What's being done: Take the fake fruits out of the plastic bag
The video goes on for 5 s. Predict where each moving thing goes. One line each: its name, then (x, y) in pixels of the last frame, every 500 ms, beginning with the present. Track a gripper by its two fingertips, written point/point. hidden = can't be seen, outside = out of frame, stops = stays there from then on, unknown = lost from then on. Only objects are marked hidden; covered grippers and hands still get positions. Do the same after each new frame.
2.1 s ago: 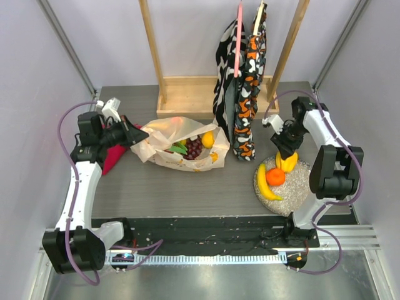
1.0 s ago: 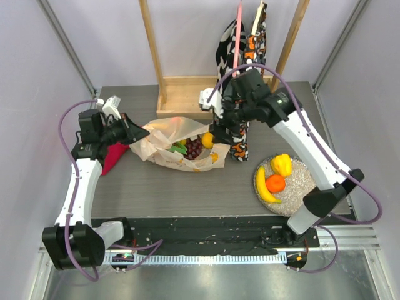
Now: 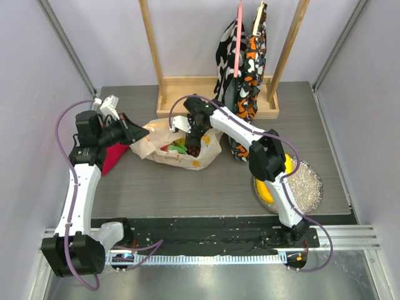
yellow lemon: hidden (209, 135) hidden hidden hidden hidden hidden hidden (248, 133) (312, 159) (299, 165)
robot's right gripper: (204, 146)/(205, 129) (207, 144)/(207, 133) (187, 129)/(189, 118) (199, 143)/(201, 137) (207, 147)/(210, 140) (206, 148)/(213, 134) (211, 149)/(217, 134) (201, 139)/(207, 126) (244, 132)/(253, 121) (307, 164)/(321, 161) (290, 165)/(305, 168)

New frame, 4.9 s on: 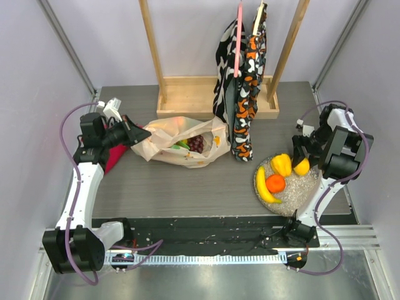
plastic bag with banana print: (182, 142) (182, 142) (182, 143) (182, 143) (180, 147) (177, 151) (174, 153) (169, 150) (166, 148) (166, 143) (164, 133)
yellow lemon: (301, 166) (293, 163) (291, 163) hidden hidden hidden (291, 163) stops
red dragon fruit: (171, 146) (171, 146) (171, 146) (168, 146) (166, 149) (167, 156) (167, 159) (168, 159) (168, 158) hidden (165, 135)
bunch of bananas: (177, 140) (177, 140) (177, 140) (175, 137) (174, 139) hidden hidden hidden hidden hidden (158, 123)
small green watermelon: hidden hidden hidden (148, 149) (145, 158) (147, 166) (147, 170) (145, 166) (142, 166) (139, 156) (141, 150)
purple grapes: (196, 144) (196, 144) (196, 145) (196, 146) (195, 146) (193, 149) (192, 150) hidden hidden (191, 137) (182, 120)
orange-green mango: (179, 123) (179, 123) (179, 123) hidden hidden hidden hidden hidden hidden (169, 125) (167, 117)
robot's left gripper: (150, 133)/(150, 133) (149, 132)/(149, 132) (149, 134)/(150, 134) (146, 137)/(147, 137) (142, 154)/(142, 154) (144, 167)/(144, 167) (143, 157)/(143, 157) (124, 155)/(124, 155) (126, 150)/(126, 150) stops
robot's right gripper: (294, 167)/(306, 168) (293, 154)/(310, 156) (221, 127)/(226, 114) (193, 149)/(195, 145) (193, 139)/(198, 133) (187, 148)/(192, 141) (178, 149)/(185, 137) (171, 168)/(173, 158) (154, 172)/(158, 153) (154, 155)/(160, 135) (160, 142)/(162, 135)

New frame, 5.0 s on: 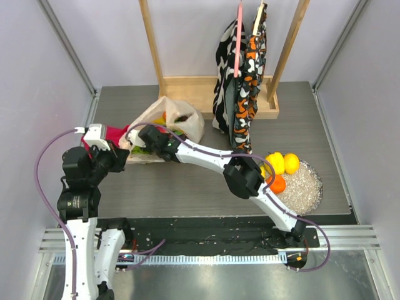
plastic bag with banana print: (164, 133) (164, 135) (163, 135) (166, 148) (164, 155) (163, 155) (164, 154) (165, 150) (172, 143) (182, 142) (188, 141)
red dragon fruit: (165, 135) (162, 136) (160, 138) (159, 145) (157, 151) (157, 153) hidden (163, 153) (176, 105) (236, 60) (324, 39)
bunch of bananas: (158, 123) (157, 124) (155, 125) (153, 137) (149, 146) (148, 149) hidden (148, 150) hidden hidden (190, 140)
small green watermelon: (141, 150) (144, 149) (143, 149) (141, 158) (143, 163) (143, 164) (143, 164) (143, 160) hidden hidden (175, 160)
purple grapes: (182, 119) (183, 132) (183, 139) hidden hidden hidden hidden hidden (189, 133) hidden hidden
orange-green mango: (167, 116) (165, 118) hidden hidden hidden hidden (173, 131) hidden (176, 134) hidden hidden
zebra-print cloth on pink hanger: (229, 78) (229, 78) (229, 78) (229, 78) (229, 78) (229, 78) (229, 78) (229, 78) (229, 78) (234, 74) (240, 70)
orange camouflage cloth on cream hanger: (250, 84) (250, 84) (250, 84) (250, 84) (250, 84) (250, 84) (250, 84) (250, 84) (250, 84) (266, 83) (287, 82)
robot's left gripper: (128, 150)/(128, 150) (129, 139)/(129, 139) (131, 139)/(131, 139) (132, 159)/(132, 159) (136, 158)/(136, 158) (137, 158)/(137, 158) (137, 157)/(137, 157) (136, 150)/(136, 150) (138, 140)/(138, 140) (138, 137)/(139, 137) (126, 119)/(126, 119)
robot's right gripper: (160, 141)/(162, 135) (174, 136)/(175, 132) (177, 134)/(180, 127) (188, 177)/(190, 168) (170, 157)/(172, 142) (164, 159)/(163, 141) (158, 158)/(155, 144) (164, 160)/(163, 142) (173, 104)/(181, 91) (275, 62)/(291, 58) (327, 43)/(341, 47)

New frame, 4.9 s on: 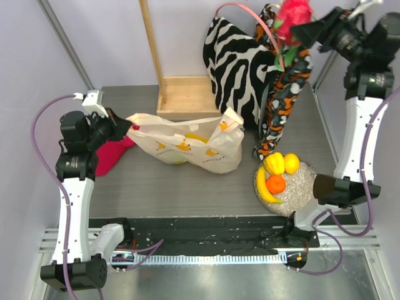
plastic bag with banana print: (189, 141) (184, 142) (183, 143) (183, 143) (183, 143) (183, 143) (184, 144) (185, 145) (185, 148) stops
yellow bell pepper: (274, 163) (274, 163) (272, 165) (270, 167) (268, 168) stops
yellow lemon: (291, 163) (291, 163) (287, 162) (286, 161) (283, 161) (278, 161) (278, 161) (278, 161) hidden hidden hidden
red dragon fruit: (292, 25) (368, 93) (327, 148) (307, 165) (306, 163) (300, 165) stops
bunch of bananas: (193, 140) (185, 140) (184, 141) (184, 141) (184, 141) (184, 141) (183, 142) (181, 143) (181, 148) (184, 154) (184, 151)
small green watermelon: (178, 159) hidden hidden hidden hidden hidden hidden hidden hidden (169, 156) (169, 156)
orange camouflage cloth on cream hanger: (281, 82) (297, 79) stops
robot's left gripper: (130, 122)/(130, 122) (129, 122)/(130, 122) (132, 125)/(132, 125) (132, 127)/(132, 127) (132, 127)/(132, 127) (132, 128)/(132, 128) (135, 135)/(135, 135) (136, 146)/(136, 146) (138, 146)/(138, 146) (139, 154)/(139, 154) (140, 154)/(140, 154)
robot's right gripper: (294, 28)/(307, 28) (387, 81)/(399, 92) (304, 162)/(317, 167) (302, 160)/(316, 165) (301, 155)/(315, 161) (295, 156)/(313, 162) (301, 124)/(323, 118) (203, 121)/(209, 108) (185, 163)/(187, 156) (187, 164)/(191, 152) (187, 148)/(194, 132)

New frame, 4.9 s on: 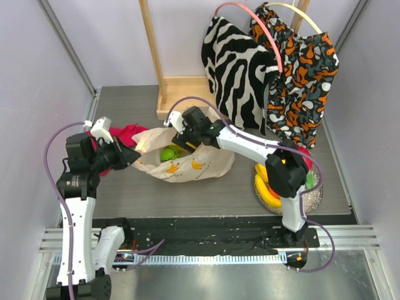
bunch of bananas: (183, 150) (184, 151) (183, 151) (184, 152) (183, 152) (177, 149) (184, 114) (189, 63) (278, 160) (306, 182) (316, 187)
robot's left gripper: (139, 153)/(139, 153) (140, 155)/(140, 155) (141, 153)/(141, 153) (141, 153)/(141, 153) (141, 152)/(141, 152) (137, 133)/(137, 133) (137, 125)/(137, 125) (138, 127)/(138, 127) (137, 128)/(137, 128) (138, 126)/(138, 126) (139, 124)/(139, 124)
robot's right gripper: (186, 147)/(194, 131) (187, 150)/(192, 139) (188, 146)/(193, 135) (182, 157)/(189, 145) (184, 150)/(187, 144) (185, 153)/(187, 145) (193, 104)/(199, 99) (197, 60)/(204, 53) (286, 156)/(294, 149) (319, 178)/(330, 177) (321, 185)/(331, 186)

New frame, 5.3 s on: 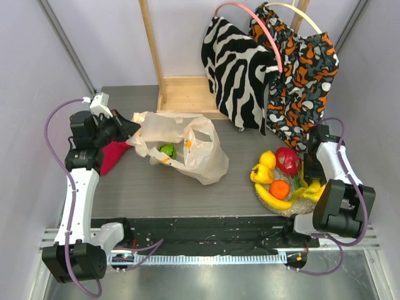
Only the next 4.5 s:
plastic bag with banana print: (182, 145) (182, 145) (183, 151) (183, 158) (181, 163) (180, 164) (180, 165) (180, 162) (179, 160) (176, 157)
small green watermelon: (168, 152) (168, 152) (168, 154) (168, 157) (168, 159) (168, 161) (168, 161) (167, 161) (165, 159) (168, 162)
robot's left gripper: (139, 124)/(139, 124) (139, 125)/(139, 125) (139, 134)/(139, 134) (138, 143)/(138, 143) (136, 154)/(137, 154) (139, 173)/(139, 173) (139, 172)/(139, 172) (136, 161)/(136, 161) (137, 155)/(137, 155) (138, 155)/(138, 155)
robot's right gripper: (311, 185)/(321, 185) (303, 172)/(329, 172) (239, 115)/(253, 101) (184, 164)/(186, 155) (194, 168)/(198, 152) (194, 157)/(204, 142) (167, 163)/(177, 154) (171, 165)/(181, 156) (161, 162)/(177, 154) (158, 156)/(169, 150)

